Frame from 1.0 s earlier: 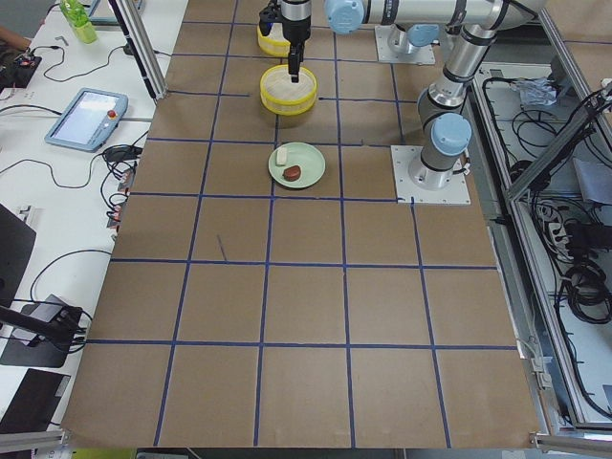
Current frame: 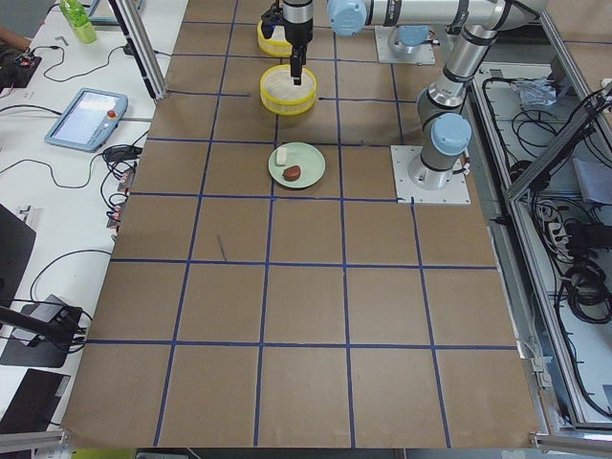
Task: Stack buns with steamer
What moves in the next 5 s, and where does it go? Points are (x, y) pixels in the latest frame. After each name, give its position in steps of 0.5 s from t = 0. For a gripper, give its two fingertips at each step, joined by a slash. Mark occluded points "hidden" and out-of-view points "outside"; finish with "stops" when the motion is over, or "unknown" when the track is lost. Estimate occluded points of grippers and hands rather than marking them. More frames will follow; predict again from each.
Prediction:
white bun: (281, 156) (281, 156) (281, 156) (277, 153) (277, 141) (285, 111) (293, 80) (293, 83) hidden hidden hidden
yellow steamer tray: (282, 35) (282, 35) (282, 35) (284, 31) (284, 27) (282, 21) (279, 14) (276, 35) (276, 59) (282, 69) (285, 71)
left gripper: (296, 85)/(296, 78) (291, 121)/(291, 114) (285, 157)/(285, 149) (279, 152)/(279, 145) (277, 139)/(277, 134) (285, 108)/(285, 103) (293, 77)/(293, 72) (278, 103)/(279, 96) (268, 138)/(269, 130) (277, 167)/(278, 159) (279, 167)/(280, 159)
right gripper: outside outside (287, 21)/(287, 15) (285, 17)/(285, 12) (283, 14)/(283, 11) outside outside outside (283, 41)/(283, 37) (286, 51)/(286, 47) (288, 54)/(288, 50)

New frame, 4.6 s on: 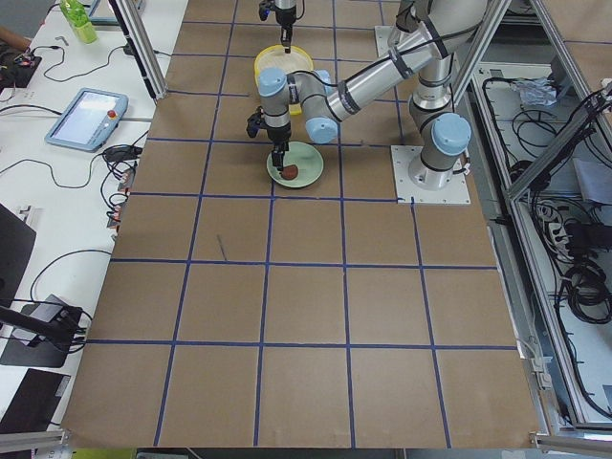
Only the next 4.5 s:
brown bun: (289, 172) (286, 167) (283, 161) (277, 124) (274, 96) (273, 83) (273, 71) stops
left gripper: (278, 171)/(279, 163) (280, 167)/(280, 158) (281, 162)/(281, 154) (278, 126)/(278, 119) (274, 99)/(274, 92) (271, 87)/(272, 80) (269, 76)/(269, 68) (273, 74)/(274, 66) (281, 76)/(281, 68) (284, 76)/(284, 69)

